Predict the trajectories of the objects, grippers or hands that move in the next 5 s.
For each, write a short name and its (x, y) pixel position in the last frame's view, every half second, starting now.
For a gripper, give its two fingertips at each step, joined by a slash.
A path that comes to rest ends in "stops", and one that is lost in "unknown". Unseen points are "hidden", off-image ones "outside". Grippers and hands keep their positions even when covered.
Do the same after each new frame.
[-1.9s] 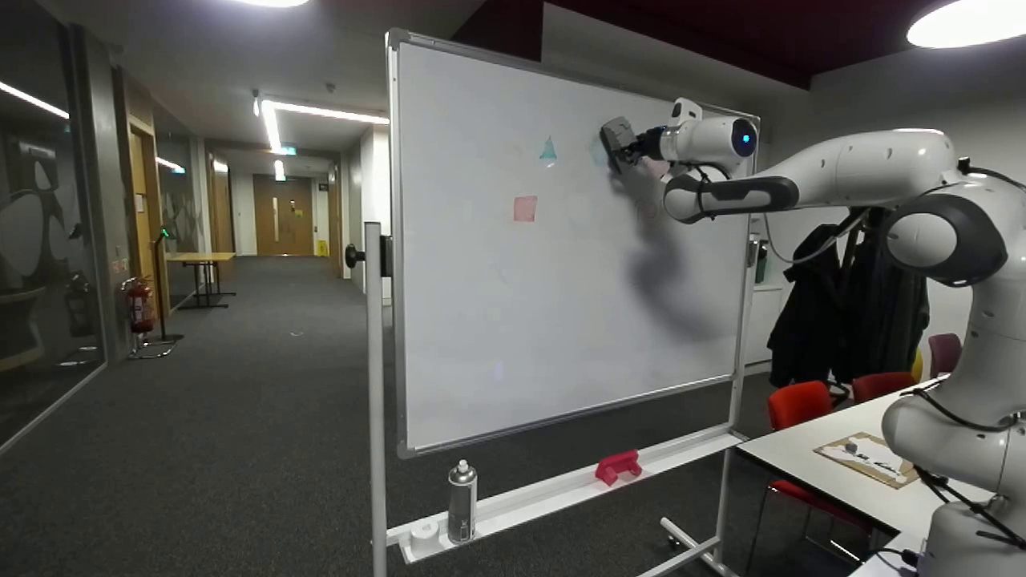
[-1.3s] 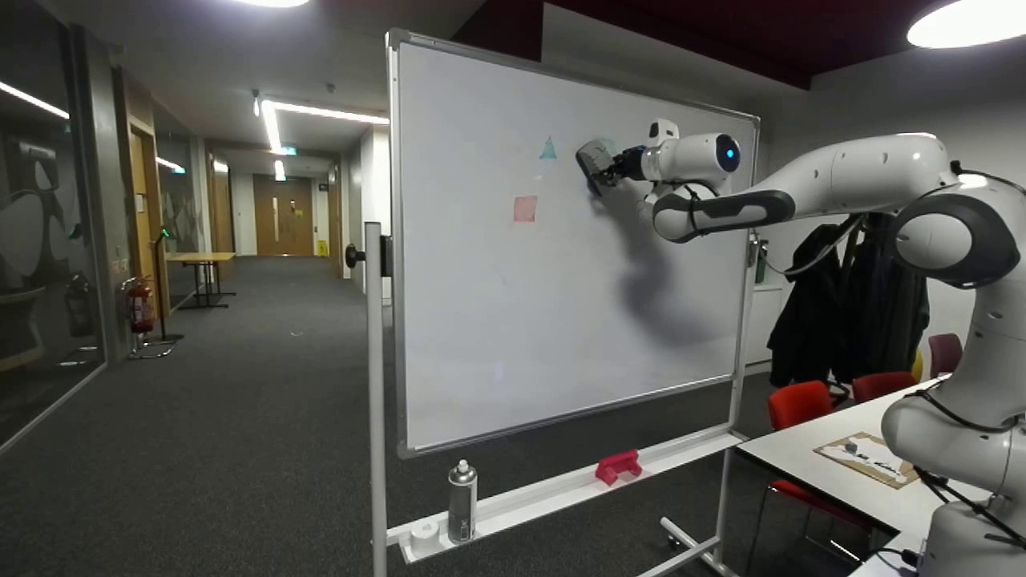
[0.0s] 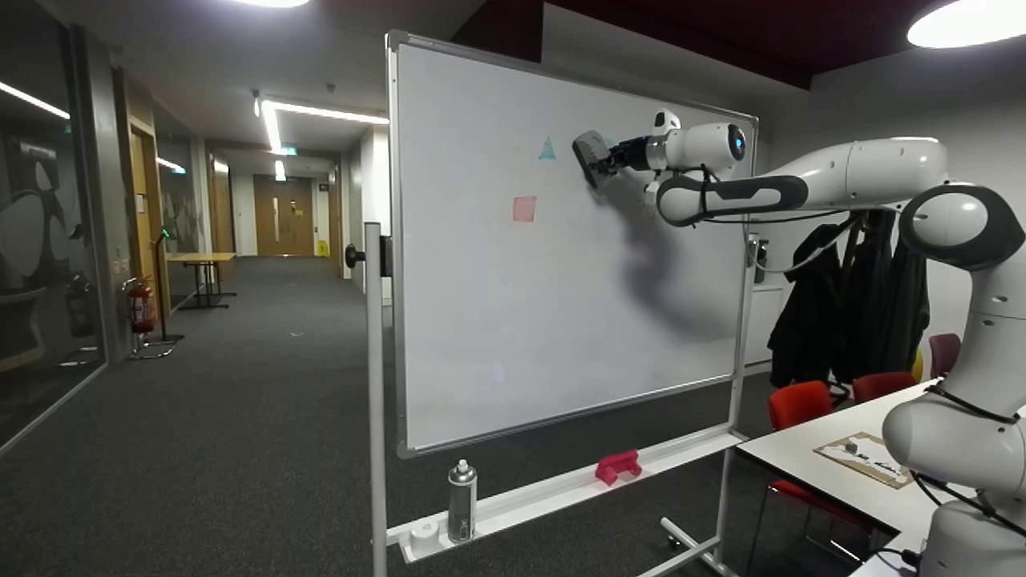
grey whiteboard eraser: (592, 157) (598, 150) (604, 142) (601, 147) (597, 155) (594, 162) (591, 169) (600, 159) (618, 151) (617, 156) (599, 168)
gripper: (601, 153)/(590, 164) (616, 132)/(603, 142) (618, 134)/(605, 144) (610, 144)/(599, 156) (606, 151)/(596, 164) (601, 162)/(592, 176) (600, 166)/(591, 180) (606, 158)/(596, 170) (631, 146)/(620, 156) (631, 151)/(620, 161) (603, 168)/(594, 180)

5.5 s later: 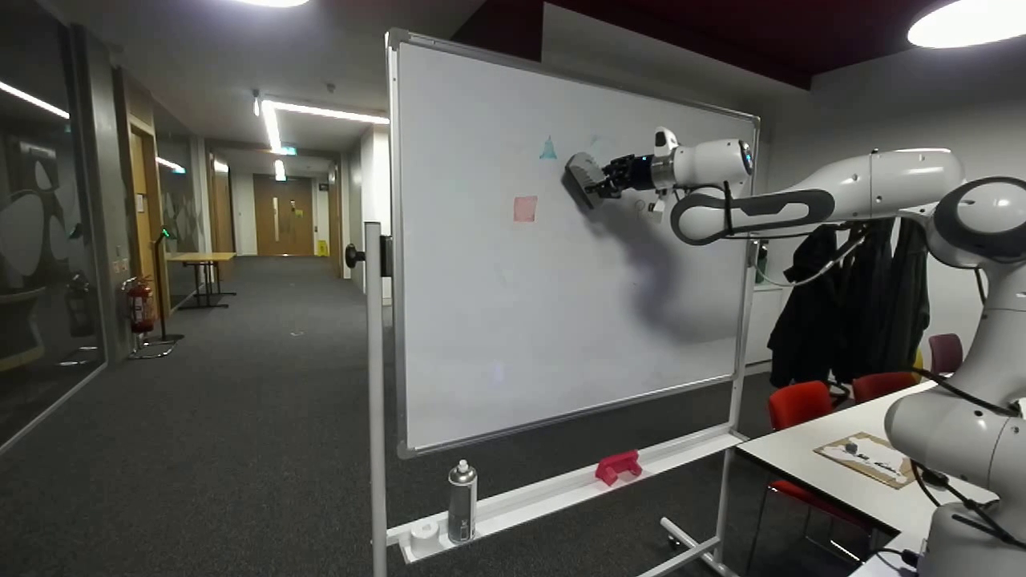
grey whiteboard eraser: (583, 180) (593, 165) (604, 155) (603, 152) (602, 154) (603, 154) (611, 150) (617, 148) (616, 149) (606, 151) (603, 150)
gripper: (592, 175)/(584, 189) (605, 152)/(597, 166) (613, 152)/(603, 166) (611, 149)/(601, 164) (609, 153)/(600, 168) (611, 148)/(601, 163) (617, 145)/(607, 161) (630, 143)/(619, 158) (624, 143)/(613, 159) (615, 149)/(604, 164) (612, 148)/(602, 162)

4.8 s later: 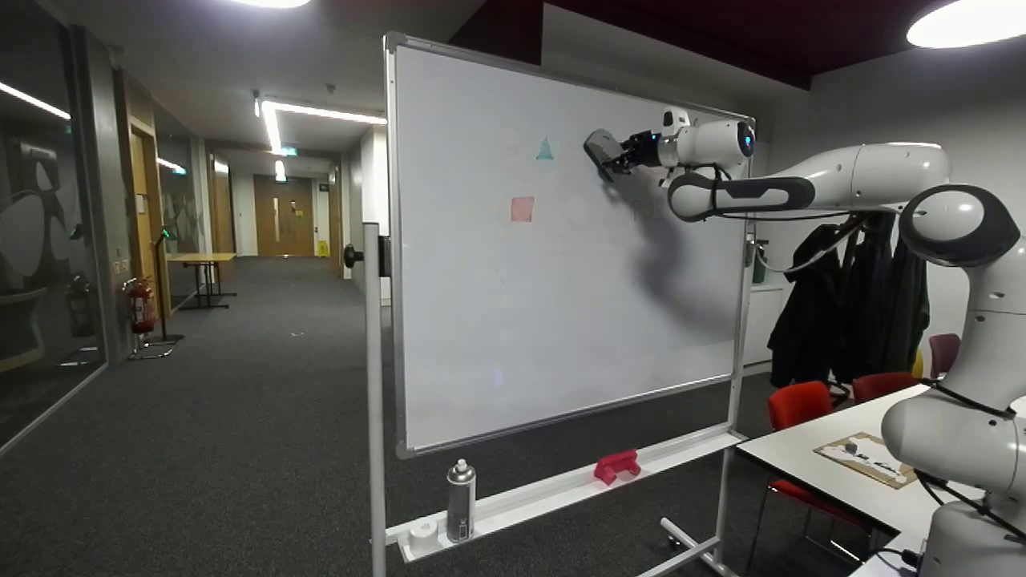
grey whiteboard eraser: (603, 152) (603, 145) (604, 133) (603, 129) (594, 136) (584, 145) (577, 151) (576, 152) (580, 156) (588, 157) (600, 157)
gripper: (612, 149)/(603, 163) (612, 142)/(602, 155) (614, 128)/(604, 142) (612, 125)/(602, 139) (603, 132)/(594, 148) (589, 142)/(582, 160) (581, 146)/(575, 164) (583, 146)/(575, 163) (589, 152)/(580, 169) (602, 150)/(592, 165) (611, 153)/(600, 167)

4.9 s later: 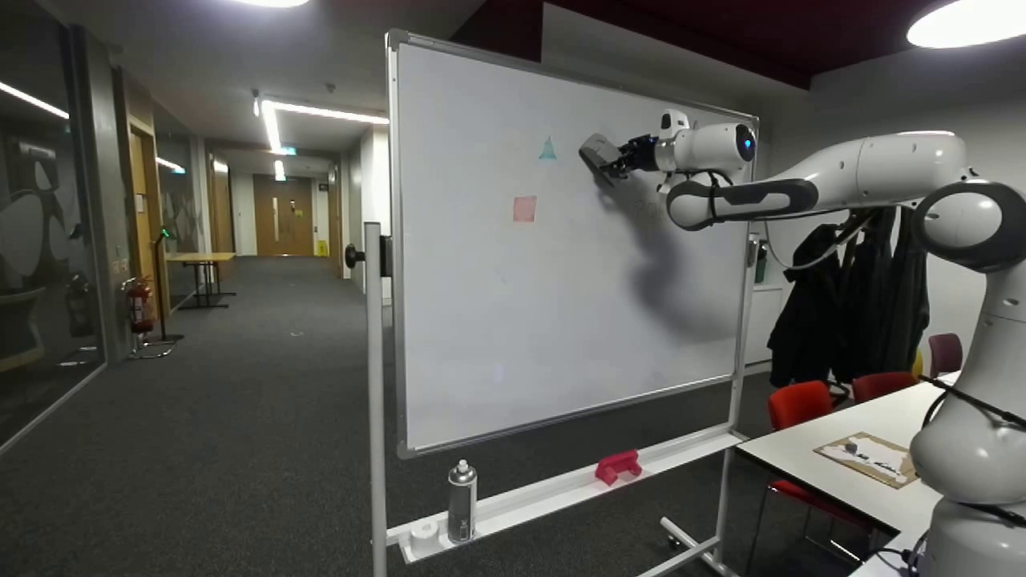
grey whiteboard eraser: (600, 157) (600, 159) (594, 162) (587, 167) (577, 167) (565, 168) (555, 169) (556, 153) (557, 145) (553, 157) (547, 172)
gripper: (611, 152)/(600, 167) (611, 153)/(600, 167) (608, 157)/(598, 171) (597, 162)/(587, 177) (587, 164)/(578, 180) (577, 163)/(567, 180) (560, 173)/(550, 191) (562, 151)/(552, 170) (570, 142)/(559, 160) (565, 150)/(555, 169) (555, 171)/(548, 191)

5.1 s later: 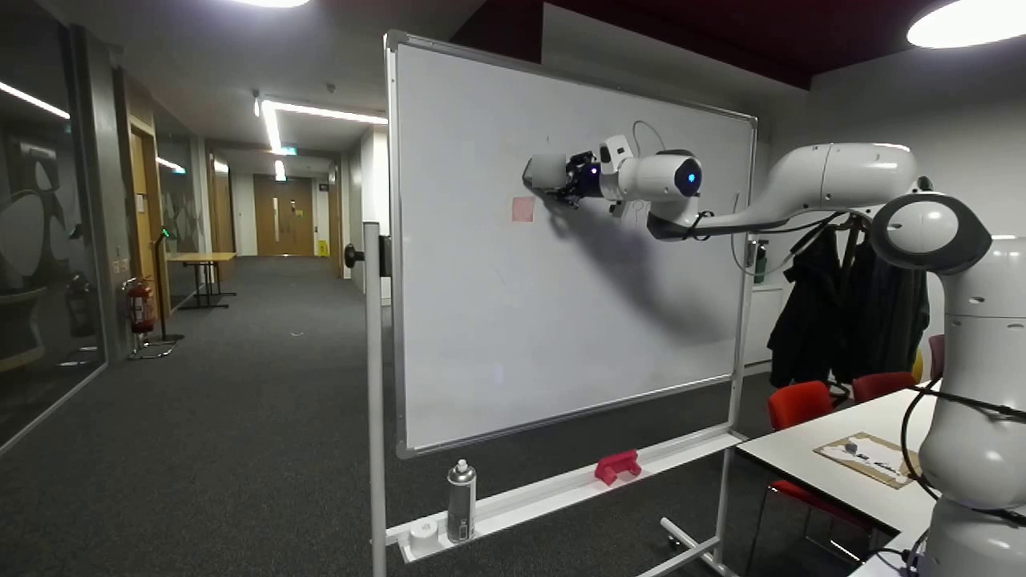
grey whiteboard eraser: (545, 175) (546, 175) (559, 151) (561, 148) (562, 146) (562, 149) (560, 153) (561, 154) (568, 148) stops
gripper: (555, 172)/(547, 192) (555, 169)/(547, 188) (569, 147)/(559, 165) (581, 137)/(569, 153) (576, 142)/(565, 158) (561, 164)/(552, 182) (560, 166)/(551, 185) (574, 145)/(564, 163) (585, 139)/(574, 155) stops

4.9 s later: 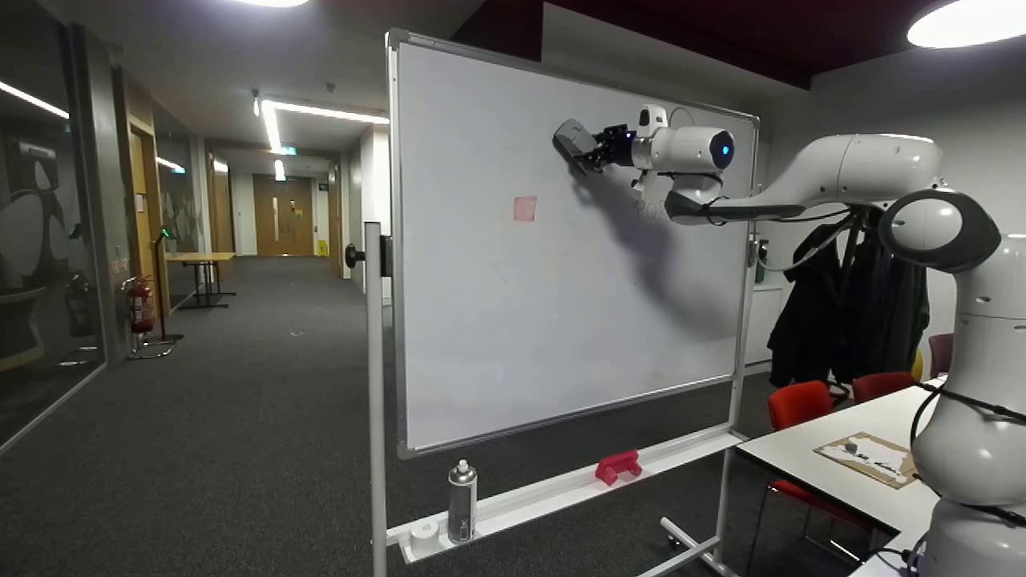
grey whiteboard eraser: (574, 143) (574, 143) (574, 143) (593, 265) (613, 388) (628, 486) hidden hidden hidden hidden hidden
gripper: (585, 141)/(574, 156) (585, 141)/(574, 156) (585, 141)/(574, 156) (585, 141)/(574, 156) (588, 140)/(571, 163) (589, 136)/(571, 162) (587, 135)/(569, 161) (592, 142)/(574, 168) (601, 188)/(582, 210) (607, 217)/(586, 234) (610, 216)/(588, 232)

